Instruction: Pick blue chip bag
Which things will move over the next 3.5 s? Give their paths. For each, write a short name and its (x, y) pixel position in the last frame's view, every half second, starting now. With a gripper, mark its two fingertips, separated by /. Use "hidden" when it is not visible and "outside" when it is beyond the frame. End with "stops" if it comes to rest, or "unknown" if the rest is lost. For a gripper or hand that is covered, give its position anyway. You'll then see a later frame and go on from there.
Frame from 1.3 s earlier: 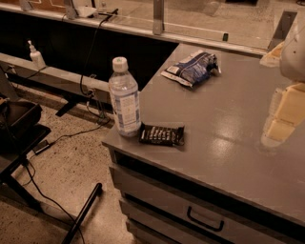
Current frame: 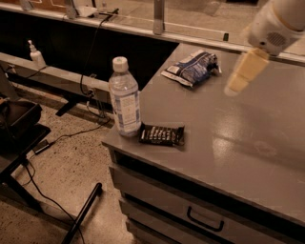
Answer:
blue chip bag: (193, 69) (193, 69) (193, 69) (192, 68) (191, 66) (191, 64) (198, 57) (203, 51)
robot gripper: (229, 93)/(240, 36) (208, 86)/(225, 37) (193, 84)/(212, 42) (185, 83)/(202, 49) (184, 81)/(199, 53) (186, 78)/(196, 59) (195, 69)/(201, 58) (203, 62)/(207, 53)

